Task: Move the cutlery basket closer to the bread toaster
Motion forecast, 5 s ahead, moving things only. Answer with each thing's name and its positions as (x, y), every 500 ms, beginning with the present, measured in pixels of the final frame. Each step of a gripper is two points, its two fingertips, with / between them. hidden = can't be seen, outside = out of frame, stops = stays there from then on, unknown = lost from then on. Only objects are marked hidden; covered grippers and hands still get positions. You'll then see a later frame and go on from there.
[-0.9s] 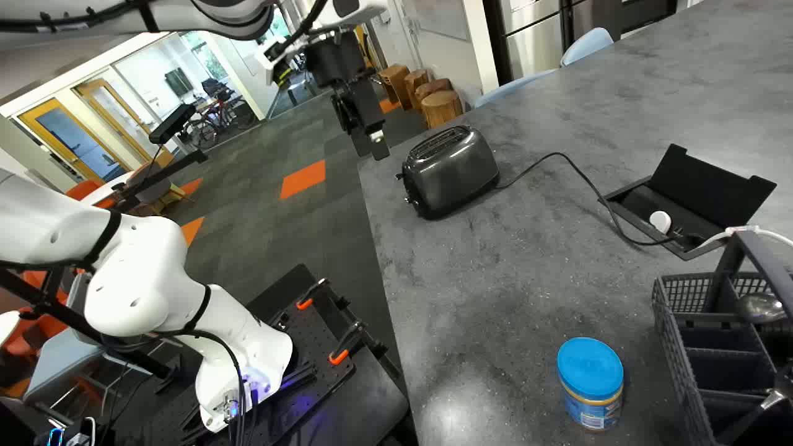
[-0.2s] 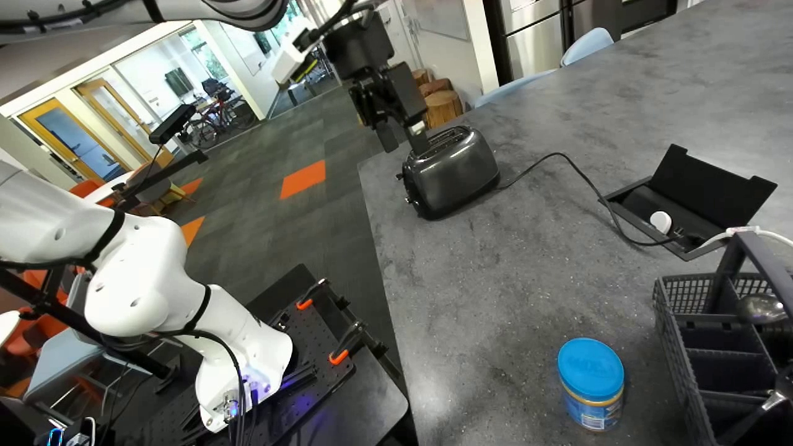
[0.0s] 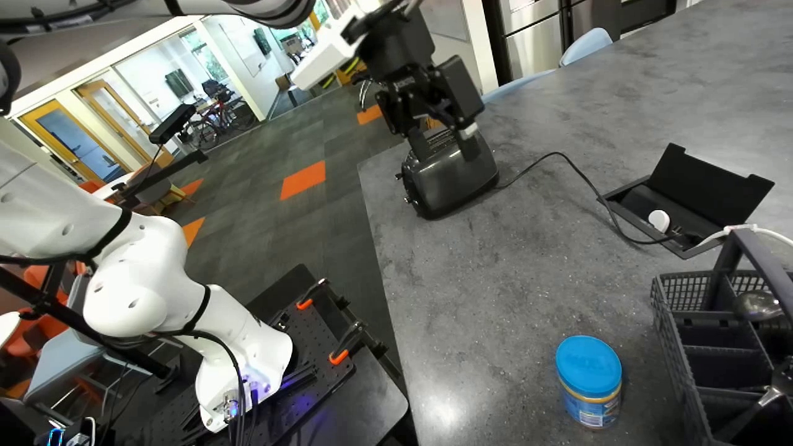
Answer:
grey cutlery basket: (753, 359) (753, 359) (753, 359) (753, 359) (753, 359) (753, 359) (753, 359) (754, 358) (755, 346) (748, 311) (740, 276)
gripper: (475, 155)/(429, 158) (610, 175)/(524, 183) (654, 169)/(558, 184) (792, 237)/(657, 250) outside/(722, 284) outside/(709, 274) outside/(724, 281) outside/(760, 289) (780, 283)/(768, 282) outside/(785, 246) (762, 205)/(751, 206)

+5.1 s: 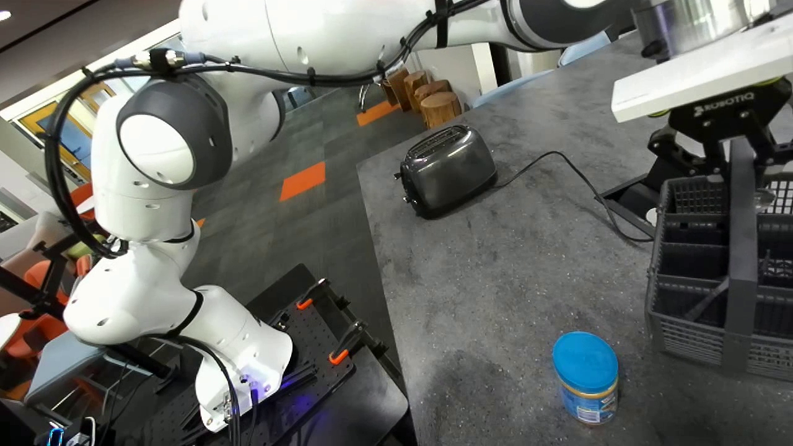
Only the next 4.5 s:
grey cutlery basket: (739, 266) (698, 243) (657, 219) (604, 220) (562, 230) (535, 231) (527, 229) (527, 233) (527, 239) (528, 246)
gripper: (755, 192)/(744, 194) (717, 153)/(708, 156) (655, 155)/(648, 157) (593, 155)/(587, 158) (547, 180)/(542, 183) (519, 181)/(515, 184) (510, 177)/(507, 179) (512, 189)/(509, 192) (522, 181)/(505, 196) (528, 145)/(486, 179)

